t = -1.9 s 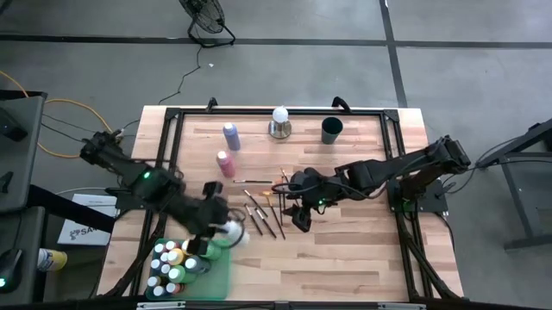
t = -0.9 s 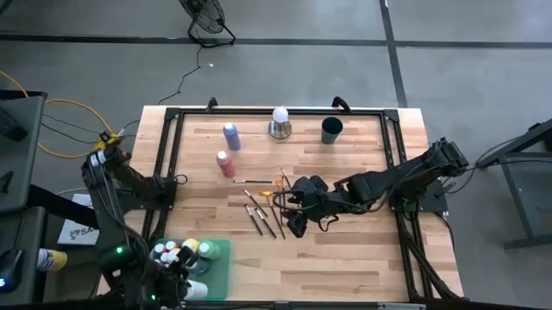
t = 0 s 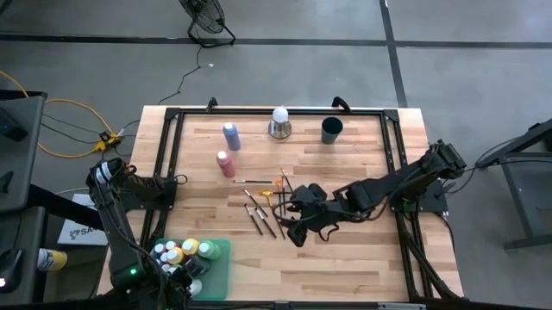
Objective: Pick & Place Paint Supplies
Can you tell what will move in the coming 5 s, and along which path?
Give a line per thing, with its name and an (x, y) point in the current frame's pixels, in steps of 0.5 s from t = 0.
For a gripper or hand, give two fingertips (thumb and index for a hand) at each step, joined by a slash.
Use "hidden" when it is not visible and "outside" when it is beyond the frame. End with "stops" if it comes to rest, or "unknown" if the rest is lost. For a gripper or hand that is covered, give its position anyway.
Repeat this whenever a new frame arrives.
robot's left gripper: (188, 290)/(182, 296) (193, 286)/(181, 299) (203, 275)/(196, 287) (224, 214)/(222, 225) (227, 167)/(228, 177) (235, 131)/(238, 140) (234, 126)/(239, 133) (231, 129)/(236, 136) (225, 140)/(232, 145) (217, 148)/(228, 152) (217, 153)/(228, 158)
robot's right gripper: (281, 222)/(288, 210) (281, 222)/(288, 210) (289, 220)/(295, 207) (307, 210)/(313, 198) (322, 191)/(325, 184) (336, 175)/(337, 168) (336, 181)/(337, 173) (342, 180)/(341, 172) (347, 181)/(346, 174) stops

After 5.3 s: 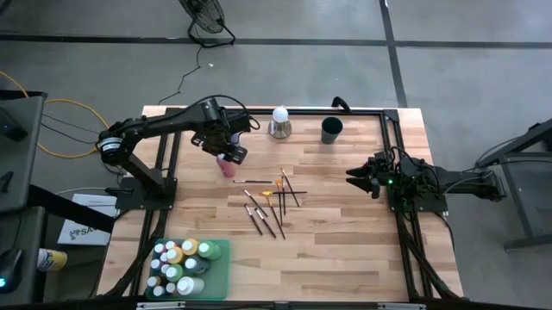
pink paint bottle: (226, 164) (226, 165) (230, 164) (231, 178) (228, 214) (218, 250) (207, 266) hidden hidden hidden hidden
robot's left gripper: (219, 155)/(228, 159) (220, 157)/(226, 159) (223, 150)/(228, 154) (227, 165)/(230, 171) (220, 204)/(220, 212) (214, 238)/(210, 246) (204, 256)/(198, 263) (204, 261)/(198, 268) (210, 259)/(204, 266) (211, 258)/(203, 267) (209, 257)/(199, 269)

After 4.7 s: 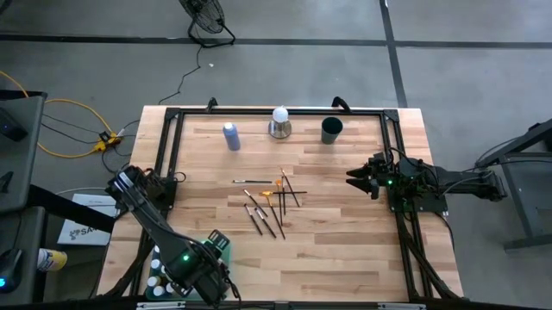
lavender-blue paint bottle: (231, 136) (231, 136) (231, 136) (231, 136) (231, 136) (231, 136) (231, 136) (231, 136) (232, 134) (237, 139) (234, 192)
human hand: outside outside outside outside outside (233, 308)/(235, 304) (231, 308)/(229, 299) (230, 308)/(227, 297) (227, 308)/(224, 301) outside outside
robot's left gripper: (211, 258)/(203, 267) (210, 249)/(198, 267) (220, 189)/(223, 208) (222, 136)/(234, 148) (224, 122)/(238, 131) (222, 123)/(236, 130) (223, 126)/(234, 131) (225, 126)/(231, 130) (226, 124)/(231, 127) (230, 130)/(234, 135) (230, 174)/(229, 182)

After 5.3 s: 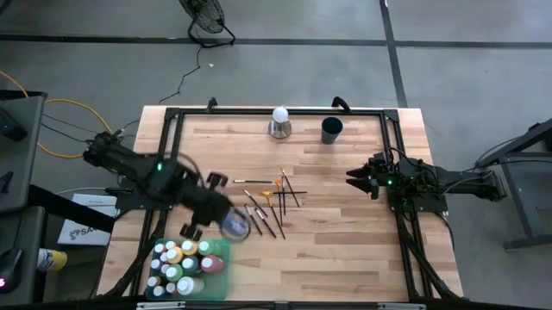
lavender-blue paint bottle: (232, 223) (225, 257) (223, 275) (203, 271) (204, 275) (205, 278) stops
robot's left gripper: (223, 210)/(220, 217) (220, 247)/(215, 254) (213, 267)/(206, 272) (197, 264)/(190, 269) (198, 267)/(191, 272) (201, 269)/(193, 277) (201, 267)/(191, 277) (220, 257)/(212, 270) (247, 215)/(244, 229) (266, 180)/(268, 192) (271, 180)/(275, 190)

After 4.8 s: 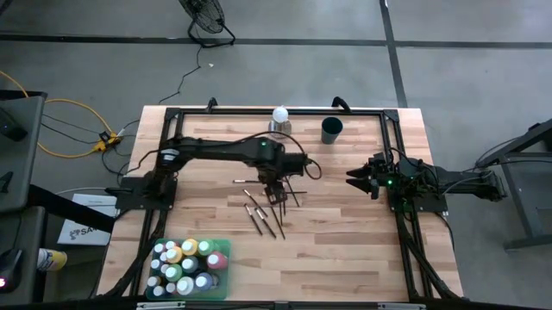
paintbrush with orange bristles: (284, 193) (284, 193) (284, 193) (284, 193) (284, 193) (283, 190) (281, 187) (294, 174) (313, 162) (328, 155) (343, 148)
robot's left gripper: (269, 179)/(273, 189) (270, 183)/(274, 193) (271, 185)/(274, 194) (270, 188)/(272, 198) (271, 189)/(273, 198) (271, 193)/(271, 194) (265, 188)/(265, 188) (279, 166)/(279, 166) (285, 147)/(285, 148) (303, 124)/(302, 124) (337, 126)/(337, 126)
robot's right gripper: (346, 180)/(346, 174) (346, 180)/(346, 174) (346, 180)/(346, 174) (346, 180)/(346, 174) (346, 180)/(346, 174) (346, 180)/(346, 174) (346, 181)/(346, 172) (348, 175)/(346, 167) (341, 169)/(341, 160) (345, 147)/(348, 143) (356, 131)/(359, 129)

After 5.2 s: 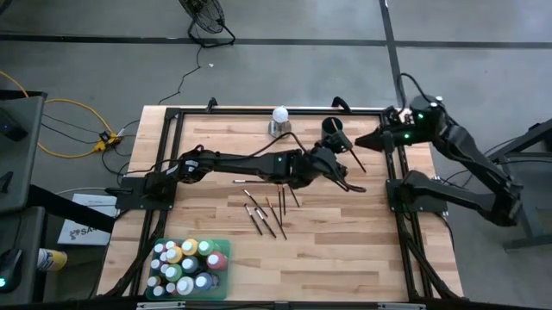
paintbrush with orange bristles: (348, 146) (348, 146) (348, 146) (348, 142) (344, 126) (340, 110) (336, 104) (333, 111) (331, 118) stops
robot's left gripper: (342, 131)/(342, 131) (343, 132)/(342, 133) (343, 133)/(343, 133) (346, 133)/(343, 136) (326, 117)/(324, 126) (299, 126)/(301, 137) (311, 134)/(311, 144) (317, 137)/(317, 147) (314, 125)/(316, 136) (313, 135)/(315, 147) (321, 167)/(322, 178)
robot's right gripper: (354, 141)/(355, 139) (344, 145)/(344, 144) (339, 144)/(338, 144) (338, 143)/(338, 143) (338, 130)/(338, 130) (337, 98)/(338, 97) (334, 99)/(335, 99) (333, 101)/(334, 101) (332, 106)/(334, 105) (336, 111)/(338, 111) (343, 119)/(345, 117)

